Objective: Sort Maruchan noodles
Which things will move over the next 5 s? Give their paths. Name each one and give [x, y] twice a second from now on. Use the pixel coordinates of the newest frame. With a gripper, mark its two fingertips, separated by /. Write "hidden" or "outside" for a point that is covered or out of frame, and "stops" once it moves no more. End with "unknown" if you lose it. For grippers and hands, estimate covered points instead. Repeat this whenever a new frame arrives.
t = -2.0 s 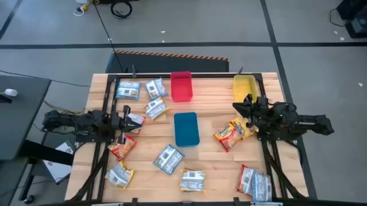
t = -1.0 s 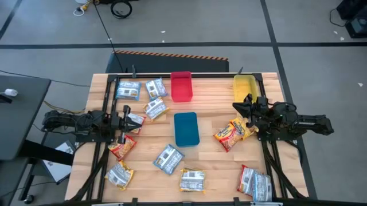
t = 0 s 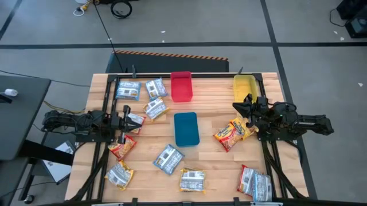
blue noodle packet: [169, 159] [169, 159] [169, 159] [169, 159] [169, 159] [169, 159] [169, 158] [169, 153] [163, 148] [154, 149] [153, 149]
robot's left gripper: [143, 126]/[142, 127] [142, 125]/[142, 126] [141, 134]/[140, 134] [140, 149]/[139, 149] [151, 167]/[151, 169] [169, 181]/[166, 190] [177, 169]/[174, 178] [170, 160]/[172, 170] [159, 152]/[161, 161] [158, 154]/[161, 163] [158, 146]/[163, 155]

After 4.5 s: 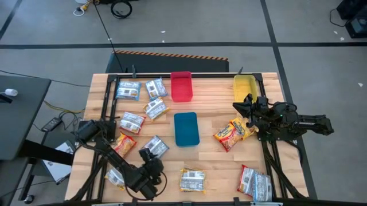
blue noodle packet: [154, 149] [153, 149] [153, 149] [160, 149] [177, 142] [188, 126] [187, 123] [187, 118] [190, 122] stops
robot's left gripper: [158, 154]/[161, 163] [158, 146]/[163, 155] [156, 151]/[157, 152] [159, 152]/[160, 153] [182, 137]/[182, 138] [191, 123]/[191, 123] [189, 123]/[189, 124] [189, 117]/[189, 117] [192, 121]/[192, 121] stops
robot's right gripper: [233, 105]/[233, 103] [233, 105]/[233, 103] [233, 105]/[233, 103] [233, 105]/[232, 103] [233, 105]/[232, 103] [233, 105]/[232, 103] [233, 105]/[232, 103] [234, 103]/[234, 101] [221, 110]/[221, 108] [197, 124]/[198, 114] [193, 127]/[194, 116]

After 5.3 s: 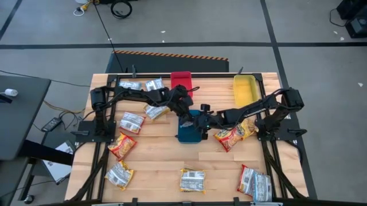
blue noodle packet: [190, 120] [190, 118] [190, 115] [190, 113] [190, 111] [189, 112] [187, 115] stops
robot's left gripper: [194, 119]/[194, 122] [186, 114]/[186, 119] [173, 120]/[174, 125] [175, 130]/[176, 135] [185, 127]/[186, 133] [188, 127]/[189, 132] [185, 135]/[186, 140] [181, 130]/[182, 135] [179, 129]/[179, 135] [169, 120]/[170, 125] [167, 127]/[168, 132]
robot's right gripper: [193, 124]/[194, 117] [193, 118]/[194, 116] [194, 117]/[195, 114] [192, 114]/[194, 108] [188, 108]/[190, 101] [188, 105]/[190, 99] [188, 108]/[189, 101] [199, 121]/[200, 114] [205, 127]/[204, 120] [200, 132]/[198, 125] [204, 112]/[201, 106]

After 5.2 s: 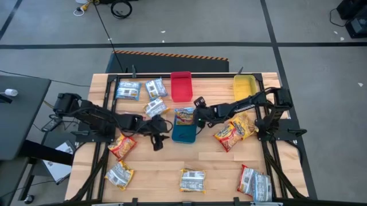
blue noodle packet: [185, 116] [181, 126] [180, 128] [182, 128] stops
teal plastic bin: [185, 126] [184, 137] stops
blue noodle packet: [262, 188] [262, 188] [262, 188] [262, 188] [262, 188] [262, 188] [262, 188] [262, 188] [262, 188] [260, 187] [237, 173]
red noodle packet: [249, 181] [249, 181] [249, 181] [249, 181] [249, 181] [249, 181] [249, 181] [249, 181] [249, 181] [249, 180] [238, 172]
robot's left gripper: [169, 133]/[170, 137] [173, 145]/[172, 150] [170, 139]/[171, 144] [170, 125]/[171, 130] [165, 126]/[167, 131] [168, 140]/[169, 146] [168, 156]/[167, 163] [168, 154]/[168, 160] [168, 152]/[168, 159] [169, 151]/[169, 158] [173, 144]/[172, 150]
robot's right gripper: [200, 113]/[197, 107] [193, 121]/[189, 116] [199, 124]/[196, 118] [199, 150]/[197, 142] [208, 148]/[207, 140] [226, 169]/[226, 161] [246, 191]/[244, 182] [267, 198]/[263, 189] [260, 197]/[251, 191] [259, 194]/[255, 192] [232, 176]/[232, 176]

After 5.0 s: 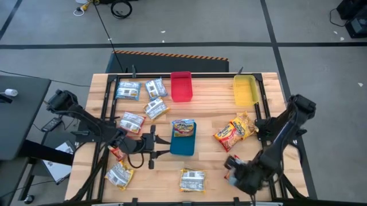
blue noodle packet: [183, 128] [183, 128] [183, 128] [183, 128] [183, 128] [183, 128] [183, 128] [183, 128] [185, 127] [188, 126] [191, 126]
teal plastic bin: [183, 138] [183, 138] [183, 138] [183, 138] [183, 138] [183, 138] [183, 138] [183, 138] [184, 138] [188, 137] [191, 136]
blue noodle packet: [237, 173] [206, 177] [213, 176] [220, 175] [227, 174] [224, 174] [220, 174] [206, 159] [194, 142] [192, 137] [191, 132]
robot's left gripper: [173, 144]/[172, 150] [173, 146]/[173, 152] [173, 145]/[173, 152] [173, 145]/[173, 151] [173, 150]/[172, 157] [173, 150]/[172, 157] [173, 150]/[172, 157] [171, 150]/[170, 156] [159, 141]/[160, 146] [165, 143]/[166, 148] [171, 134]/[172, 139]
robot's right gripper: [232, 176]/[232, 176] [206, 181]/[206, 181] [227, 188]/[226, 187] [239, 184]/[241, 178] [237, 179]/[244, 172] [230, 175]/[238, 170] [224, 174]/[228, 170] [217, 162]/[217, 161] [193, 128]/[193, 127] [196, 128]/[196, 128] [196, 126]/[196, 126]

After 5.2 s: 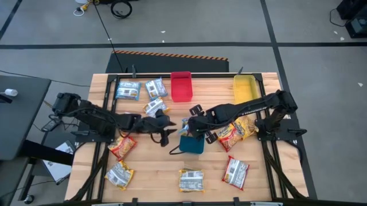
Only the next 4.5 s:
blue noodle packet: [190, 130] [192, 130] [193, 131] [196, 131] [201, 132] [201, 133] [196, 134] [194, 136] stops
robot's left gripper: [177, 125]/[178, 130] [183, 129]/[184, 133] [184, 132]/[184, 132] [186, 130]/[186, 131] [191, 132]/[191, 134] [191, 135]/[190, 142] [180, 132]/[180, 140] [179, 134]/[179, 141] [179, 137]/[179, 145] [175, 126]/[176, 133]
robot's right gripper: [197, 126]/[196, 125] [197, 126]/[197, 125] [192, 128]/[191, 126] [193, 131]/[192, 126] [191, 132]/[190, 127] [192, 134]/[191, 130] [187, 135]/[185, 130] [194, 143]/[195, 131] [199, 146]/[197, 135] [195, 137]/[194, 133]

